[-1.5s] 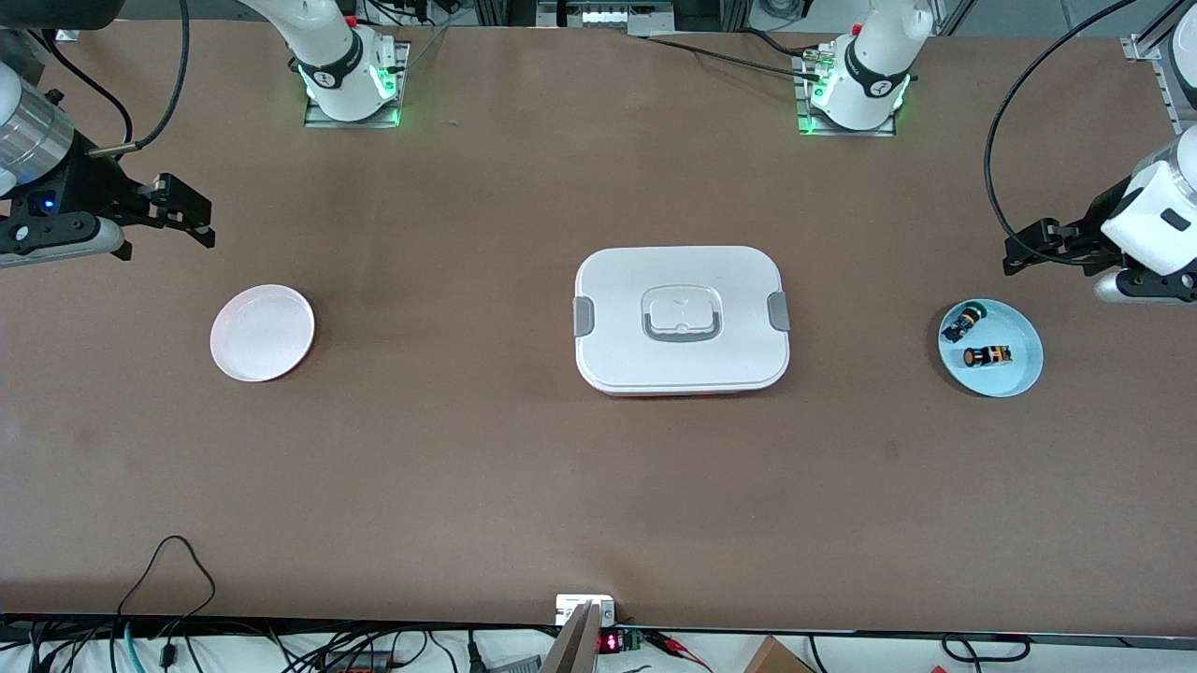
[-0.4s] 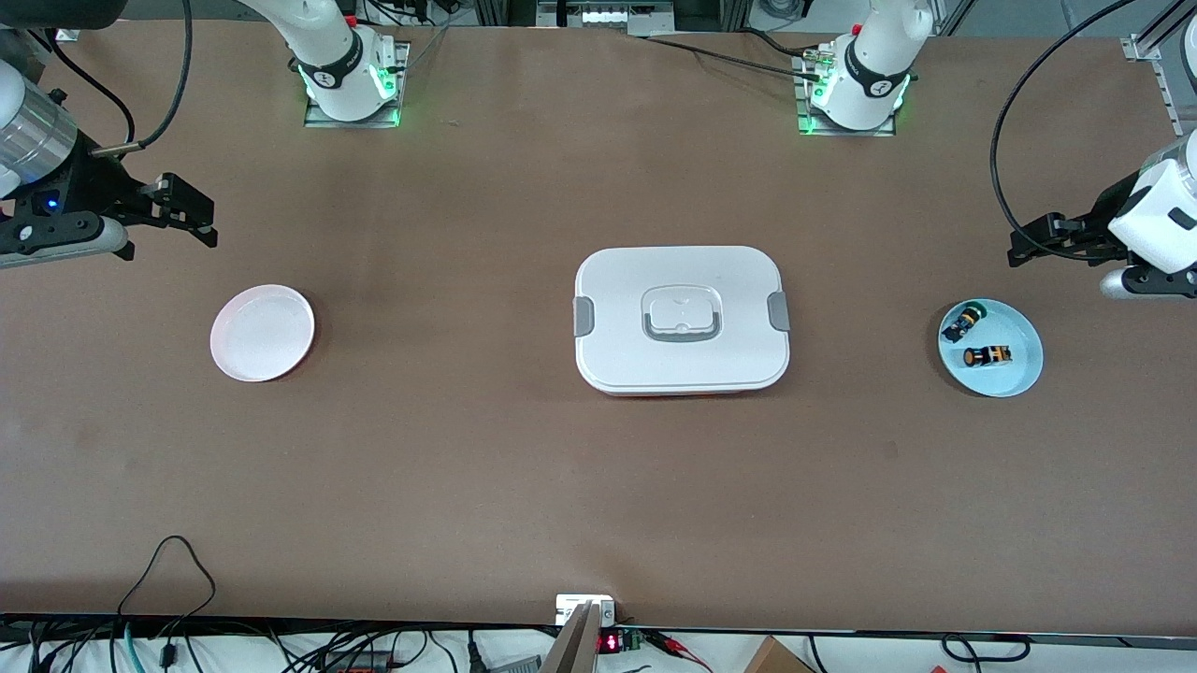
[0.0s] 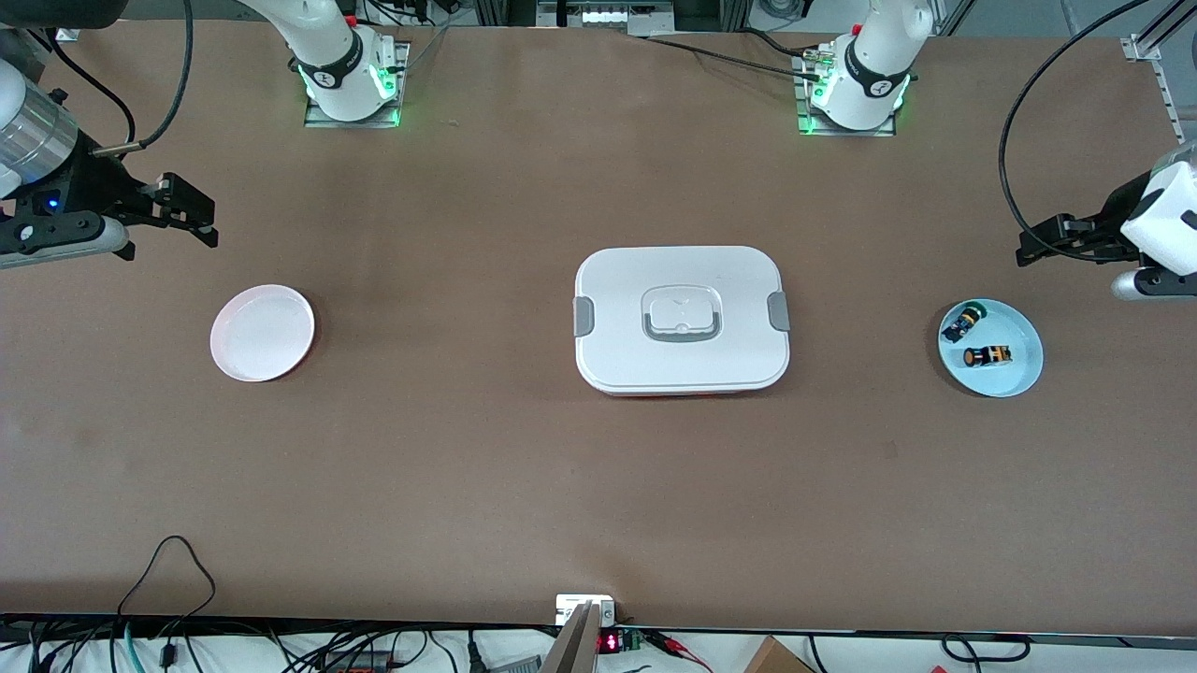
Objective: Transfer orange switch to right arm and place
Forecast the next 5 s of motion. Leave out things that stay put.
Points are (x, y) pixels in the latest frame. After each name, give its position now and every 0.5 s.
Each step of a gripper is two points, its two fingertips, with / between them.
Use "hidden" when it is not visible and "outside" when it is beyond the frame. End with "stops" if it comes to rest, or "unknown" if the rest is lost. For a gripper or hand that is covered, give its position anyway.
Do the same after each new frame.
orange and black switch: (988, 355) (988, 355) (988, 355) (988, 355) (988, 355) (988, 355) (988, 353) (991, 336) (929, 309) (860, 280) (788, 260)
robot's left gripper: (1020, 260)/(1091, 258) (1040, 266)/(1103, 258) (1015, 322)/(1069, 317) (967, 341)/(1017, 339) (963, 357)/(1013, 358) (967, 355)/(1015, 356) (969, 356)/(1004, 356) (978, 337)/(1014, 342) (935, 306)/(963, 318) (864, 249)/(866, 279) (796, 224)/(781, 275)
robot's right gripper: (135, 253)/(211, 242) (135, 253)/(211, 242) (134, 253)/(211, 242) (135, 254)/(211, 242) (136, 254)/(212, 242) (136, 254)/(212, 242) (136, 254)/(212, 242) (135, 254)/(212, 243) (125, 260)/(203, 249) (122, 262)/(199, 252) (175, 258)/(242, 234)

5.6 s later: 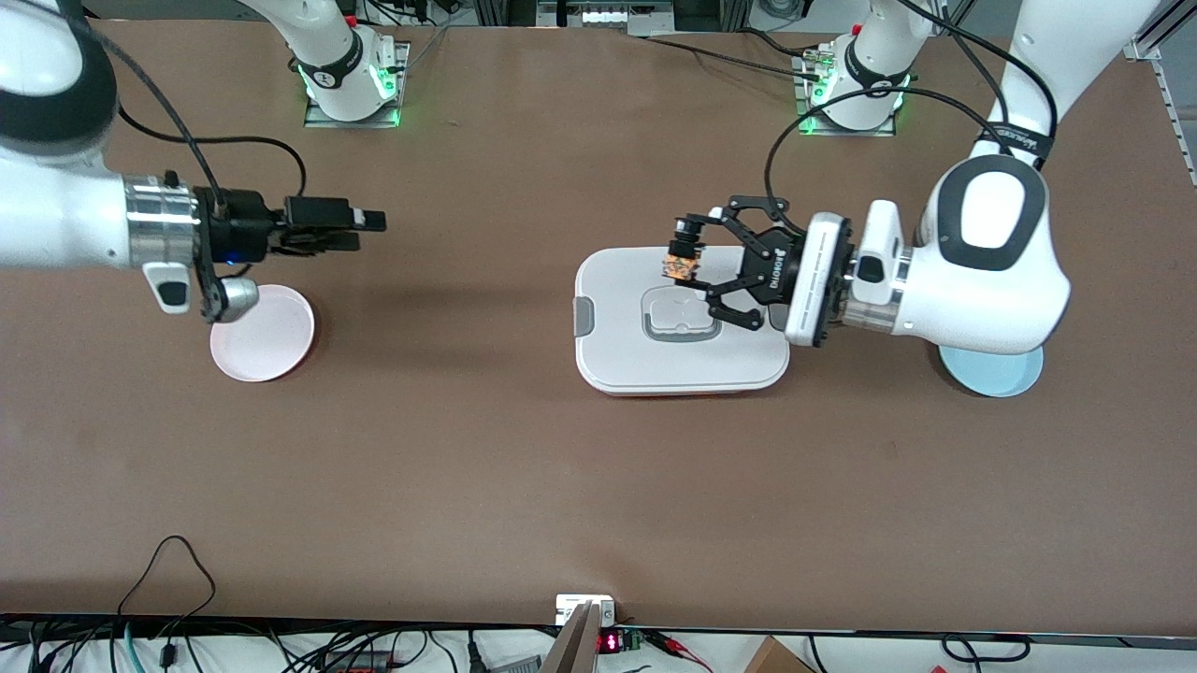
robot's right gripper: (363, 242)/(388, 225) (458, 252)/(461, 245) (549, 267)/(539, 264) (622, 258)/(604, 260) (668, 239)/(649, 243) (665, 244)/(647, 249) (672, 244)/(657, 247) (688, 246)/(677, 246) (690, 248)/(683, 249) stops

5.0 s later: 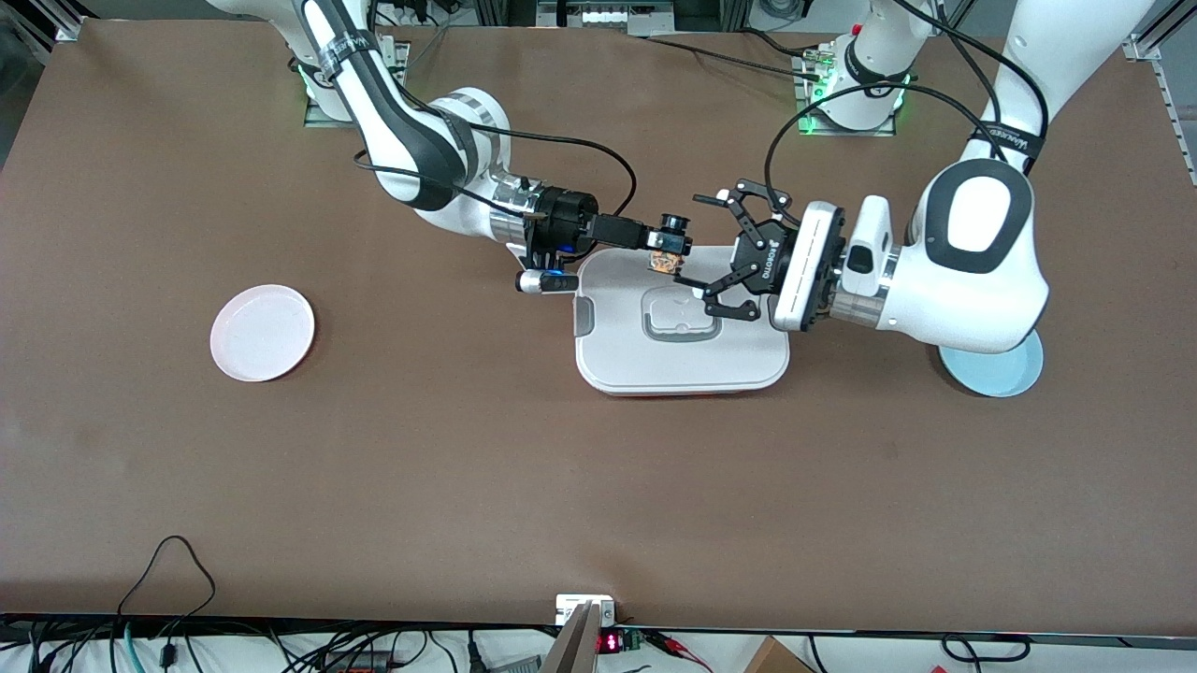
orange and black switch: (668, 249) (613, 290) (531, 298) (407, 283) (312, 293) (244, 315) (265, 335) (279, 342) stops
robot's left gripper: (696, 201)/(677, 273) (781, 158)/(759, 232) (855, 187)/(875, 248) (937, 280)/(983, 327) (986, 300)/(1049, 334) (1015, 287)/(1090, 295) (1016, 238)/(1094, 244) (1005, 250)/(1082, 256) (992, 250)/(1068, 259) (983, 249)/(1060, 258) (976, 245)/(1052, 254)
robot's right gripper: (693, 248)/(687, 247) (638, 292)/(633, 290) (553, 300)/(550, 296) (430, 285)/(430, 276) (324, 276)/(333, 267) (237, 320)/(257, 312) (255, 340)/(274, 334) (267, 347)/(285, 342) (270, 347)/(288, 342) (234, 348)/(283, 334) (178, 318)/(240, 297)

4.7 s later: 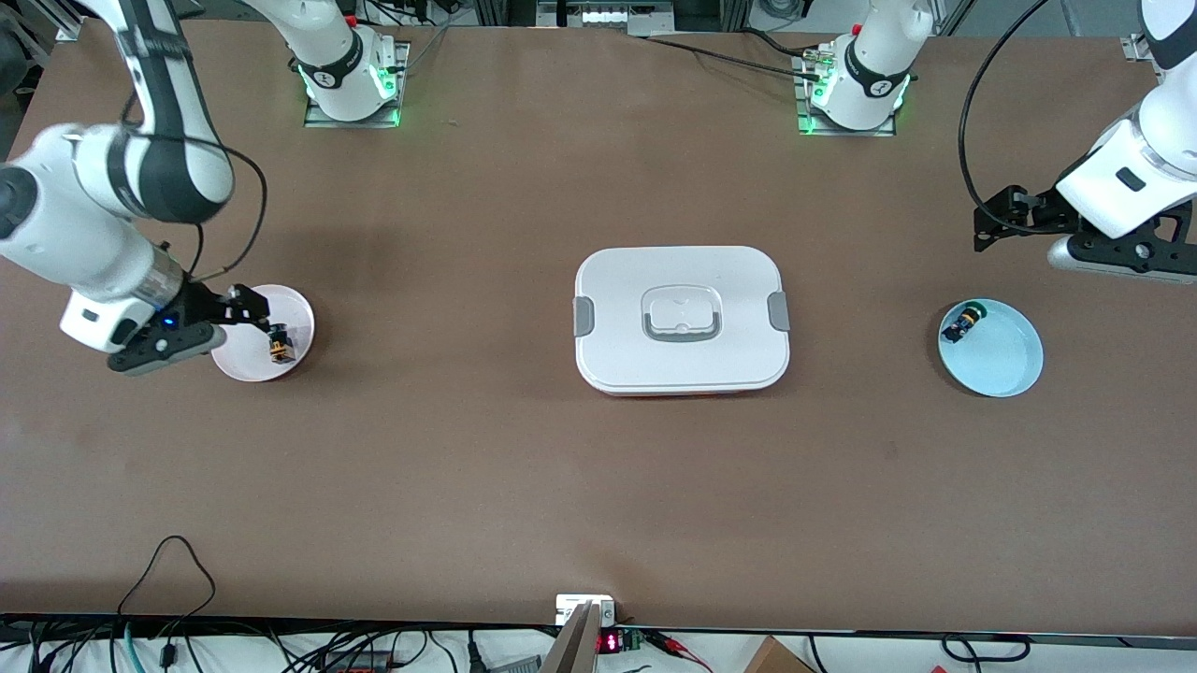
robot's right gripper: (204, 346)/(262, 327) (154, 297)/(220, 276) (142, 277)/(213, 258) (137, 271)/(213, 256) (140, 275)/(215, 261) stops

